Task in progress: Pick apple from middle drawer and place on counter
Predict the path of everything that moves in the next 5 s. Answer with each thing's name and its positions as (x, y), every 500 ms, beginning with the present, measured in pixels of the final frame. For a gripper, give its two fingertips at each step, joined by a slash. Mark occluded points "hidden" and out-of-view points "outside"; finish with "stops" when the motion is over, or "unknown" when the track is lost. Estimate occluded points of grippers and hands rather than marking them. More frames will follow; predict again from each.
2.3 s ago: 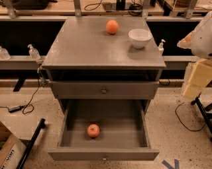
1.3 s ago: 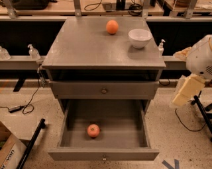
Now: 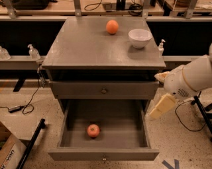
robot gripper: (150, 119)/(155, 76) (136, 126)/(145, 87) (127, 130)/(139, 93) (121, 132)/(135, 97) (116, 134)/(130, 101) (111, 135)/(125, 105) (109, 135)/(123, 105) (103, 135)/(117, 107) (99, 137)/(112, 111) (98, 137)/(111, 111) (95, 138)/(108, 113)

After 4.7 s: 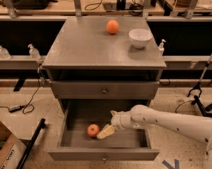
red apple: (93, 131) (93, 131) (93, 131) (93, 131) (93, 131) (92, 131) (93, 126) (101, 119) (107, 104) (108, 80) (107, 74)
robot gripper: (97, 137)/(111, 111) (94, 139)/(107, 115) (90, 142)/(103, 119) (87, 141)/(99, 122) (86, 137)/(96, 123) (86, 137)/(92, 125) (88, 133)/(93, 120) (95, 127)/(101, 113) (101, 112)/(106, 96) (102, 90)/(108, 71) (101, 84)/(107, 66)

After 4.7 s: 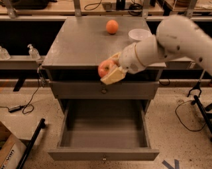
red apple: (108, 69) (107, 77) (109, 83) (111, 79) (111, 78) (111, 78) (111, 77) (112, 76) (111, 70) (108, 61) (103, 51)
robot gripper: (101, 80)/(107, 60) (101, 87)/(107, 68) (101, 90)/(108, 76) (103, 85)/(111, 72) (103, 84)/(112, 71) (103, 84)/(111, 71) (104, 84)/(111, 70) (105, 84)/(111, 68) (106, 80)/(109, 60) (103, 73)/(105, 50) (97, 62)/(100, 40)

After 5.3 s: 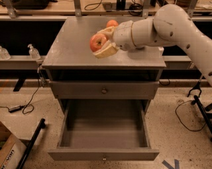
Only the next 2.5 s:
red apple: (99, 44) (98, 43) (97, 40) (98, 38) (101, 40) (102, 41)
robot gripper: (94, 54)/(97, 33) (92, 53)/(97, 33) (90, 49)/(97, 30) (90, 46)/(99, 29) (93, 47)/(102, 32) (94, 48)/(104, 34)

